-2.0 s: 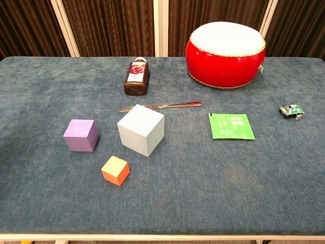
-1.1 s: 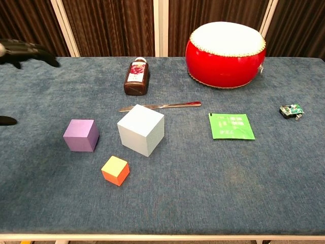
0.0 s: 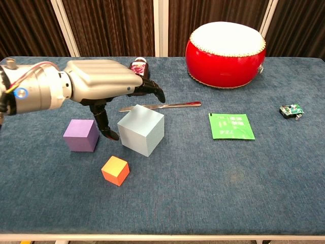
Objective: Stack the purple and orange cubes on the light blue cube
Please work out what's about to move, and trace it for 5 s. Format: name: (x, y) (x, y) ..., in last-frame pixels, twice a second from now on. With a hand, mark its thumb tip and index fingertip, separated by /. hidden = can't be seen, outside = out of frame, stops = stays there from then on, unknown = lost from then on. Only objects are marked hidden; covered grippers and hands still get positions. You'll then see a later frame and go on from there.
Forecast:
light blue cube: (141, 130) (141, 130) (141, 130) (142, 129) (136, 112) (93, 77) (81, 87) (81, 91) (83, 93) (84, 96) (84, 97)
five-fingered robot hand: (118, 138)/(164, 102) (119, 140)/(162, 112) (127, 140)/(166, 114) (127, 136)/(159, 111) (124, 120)/(149, 93) (83, 85)/(102, 56) (73, 95)/(88, 68) (74, 99)/(88, 73) (74, 101)/(90, 74) (75, 100)/(95, 71) (59, 88)/(84, 53)

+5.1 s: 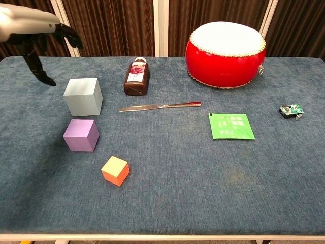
purple cube: (81, 135) (81, 135) (81, 135) (81, 135) (81, 135) (80, 135) (69, 123) (42, 80) (63, 72) (73, 74) (75, 75)
five-fingered robot hand: (55, 85)/(81, 48) (46, 132)/(74, 96) (58, 141)/(79, 108) (66, 144)/(81, 115) (69, 146)/(83, 119) (72, 144)/(83, 120) (61, 131)/(69, 108) (33, 88)/(40, 62) (57, 78)/(62, 56) (66, 79)/(72, 60) (68, 79)/(75, 61)

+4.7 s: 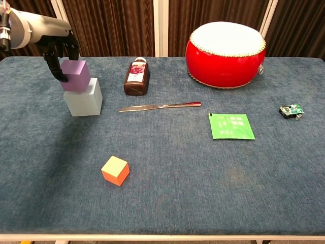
five-fingered robot hand: (68, 80)/(74, 62) (69, 79)/(76, 60) (68, 78)/(75, 60) (67, 79)/(73, 61) (69, 81)/(77, 62) (67, 68)/(77, 36) (52, 78)/(73, 39) (58, 142)/(89, 107) (75, 176)/(108, 145) (90, 178)/(118, 150) (102, 177)/(122, 154)

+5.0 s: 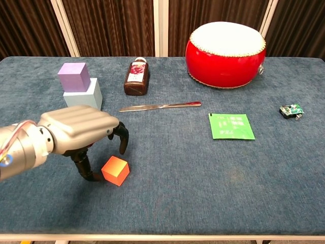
orange cube: (116, 171) (116, 171) (116, 171) (109, 168) (66, 117) (53, 56) (64, 43) (69, 53) (70, 58) (70, 59) (68, 62)
five-fingered robot hand: (102, 177)/(122, 154) (107, 182)/(124, 161) (110, 178)/(125, 161) (103, 175)/(117, 159) (61, 124)/(73, 105) (49, 62)/(56, 43) (62, 48)/(65, 30) (67, 57)/(70, 42) (69, 62)/(72, 47) (69, 63)/(72, 48) (67, 66)/(70, 51)

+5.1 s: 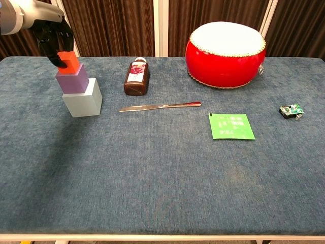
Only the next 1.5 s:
five-fingered robot hand: (67, 67)/(69, 52) (68, 65)/(79, 36) (55, 28)/(71, 7) outside

